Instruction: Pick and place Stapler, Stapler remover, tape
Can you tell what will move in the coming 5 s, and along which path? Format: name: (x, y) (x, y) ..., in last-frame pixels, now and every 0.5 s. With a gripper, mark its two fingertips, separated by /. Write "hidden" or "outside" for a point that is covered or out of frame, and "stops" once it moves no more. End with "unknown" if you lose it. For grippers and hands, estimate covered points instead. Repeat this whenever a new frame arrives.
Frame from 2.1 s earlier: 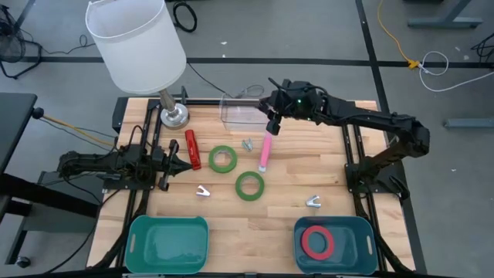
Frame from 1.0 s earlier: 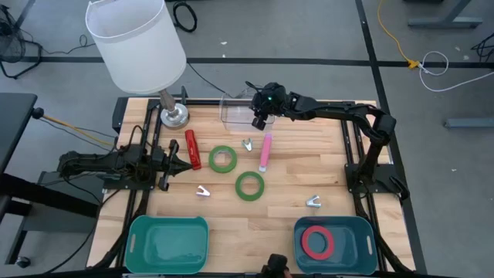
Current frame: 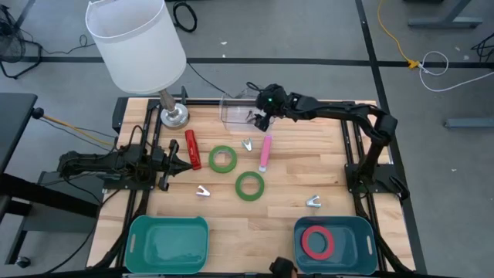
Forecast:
light blue staple remover: (313, 202) (313, 202) (313, 202) (313, 202) (313, 202) (313, 202) (313, 202) (313, 202) (308, 199) (302, 195) (296, 192)
robot's right gripper: (255, 115)/(263, 101) (257, 119)/(263, 104) (274, 145)/(273, 128) (294, 174)/(287, 157) (316, 194)/(306, 180) (318, 200)/(310, 188) (319, 200)/(314, 190) (316, 199)/(312, 192) (315, 198)/(314, 195) (314, 197)/(313, 195) (298, 189)/(297, 187)

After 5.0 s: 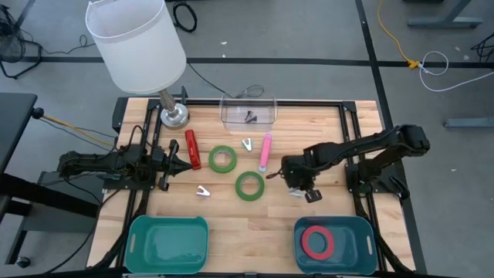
light blue staple remover: (296, 192) (273, 163) (266, 137) (263, 102) (256, 92) (247, 98) (244, 98) (245, 83) hidden hidden (248, 119)
robot's right gripper: (298, 189)/(297, 187) (275, 158)/(275, 156) (271, 133)/(272, 131) (265, 94)/(266, 93) (266, 87)/(266, 85) (252, 99)/(252, 98) (249, 98)/(250, 97) (248, 84)/(249, 83) (249, 98)/(250, 97) (253, 112)/(254, 111) (254, 112)/(254, 111)

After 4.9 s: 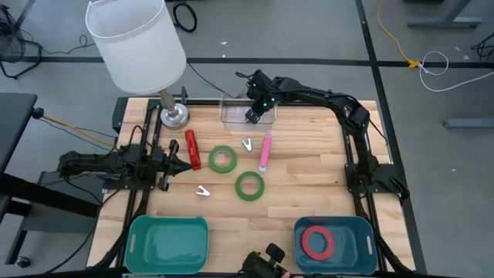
robot's right gripper: (254, 112)/(254, 111) (252, 114)/(253, 113) (250, 117)/(254, 111) (249, 117)/(254, 110) (243, 109)/(247, 102) (242, 112)/(245, 104) (248, 123)/(248, 114) (254, 129)/(252, 119) (260, 139)/(257, 130) (258, 140)/(257, 130) (255, 159)/(253, 149)

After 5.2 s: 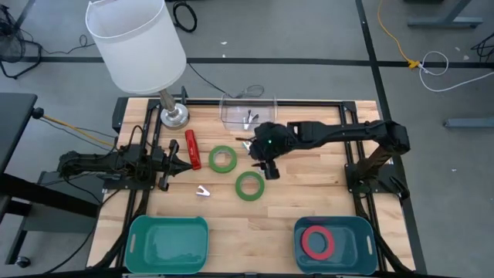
green tape roll: (249, 186) (249, 186) (249, 186) (249, 186) (249, 186) (249, 186) (250, 187) (252, 188) (255, 188) (253, 183) (252, 175)
robot's right gripper: (252, 166)/(250, 156) (245, 174)/(243, 163) (244, 175)/(242, 165) (247, 179)/(245, 169) (248, 179)/(246, 170) (250, 180)/(248, 170) (253, 181)/(251, 172) (253, 180)/(251, 173) (253, 179)/(252, 174) (249, 174)/(248, 169) (248, 165)/(248, 160)

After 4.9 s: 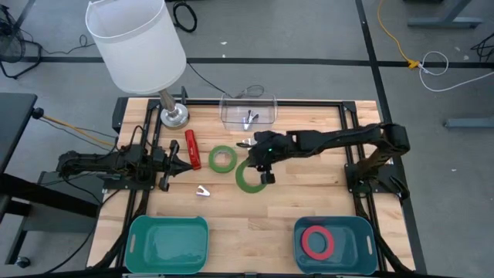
green tape roll: (252, 176) (263, 186) (280, 204) (300, 225) (326, 249) (337, 255) (335, 253) (330, 250) (321, 244) stops
robot's right gripper: (248, 166)/(247, 161) (250, 171)/(249, 165) (262, 189)/(259, 183) (290, 216)/(286, 210) (315, 244)/(309, 239) (327, 252)/(321, 249) (323, 247)/(318, 243) (316, 241)/(312, 237) (318, 244)/(310, 236) (319, 245)/(309, 235) (318, 248)/(307, 238)

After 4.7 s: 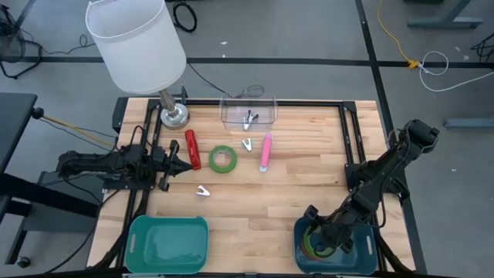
robot's right gripper: (319, 245)/(309, 235) (318, 249)/(307, 239) (319, 258)/(307, 248) (323, 268)/(309, 254) (336, 263)/(318, 247) (331, 256)/(313, 240) (330, 253)/(311, 238) (338, 247)/(315, 235) (323, 239)/(303, 224) (282, 192)/(277, 174) (277, 161)/(277, 146)

